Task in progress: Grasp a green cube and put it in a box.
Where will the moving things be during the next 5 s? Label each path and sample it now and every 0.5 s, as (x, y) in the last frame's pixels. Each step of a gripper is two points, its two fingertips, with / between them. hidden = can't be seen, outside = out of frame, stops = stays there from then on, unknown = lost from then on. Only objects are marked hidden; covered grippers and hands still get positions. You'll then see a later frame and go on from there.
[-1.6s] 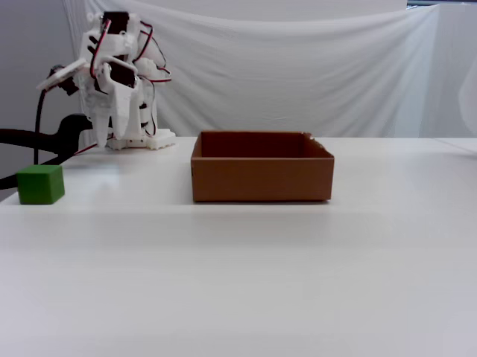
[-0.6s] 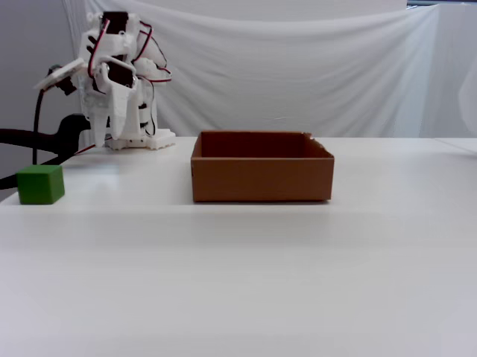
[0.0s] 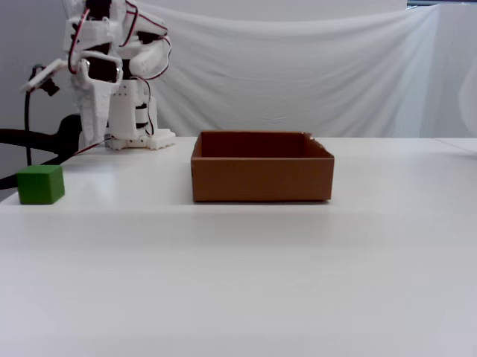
green cube: (40, 184) (40, 184) (40, 184) (40, 184) (40, 184) (43, 183) (74, 170) (167, 126) (221, 124) (250, 150) (260, 159)
white robot gripper: (89, 142)/(98, 140) (64, 145)/(85, 145) (39, 149)/(72, 151) (24, 165)/(70, 169) (22, 183)/(69, 187) (26, 187)/(64, 191) (57, 173)/(96, 177) (149, 132)/(188, 130) (204, 132)/(241, 127) (234, 159)/(268, 155) (243, 164)/(277, 161)

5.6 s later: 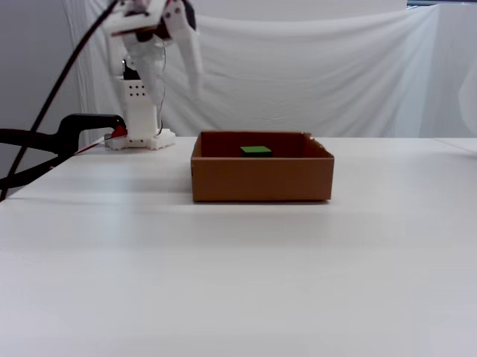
white robot gripper: (157, 106)/(197, 98) (108, 149)/(124, 148) (99, 147)/(113, 139) stops

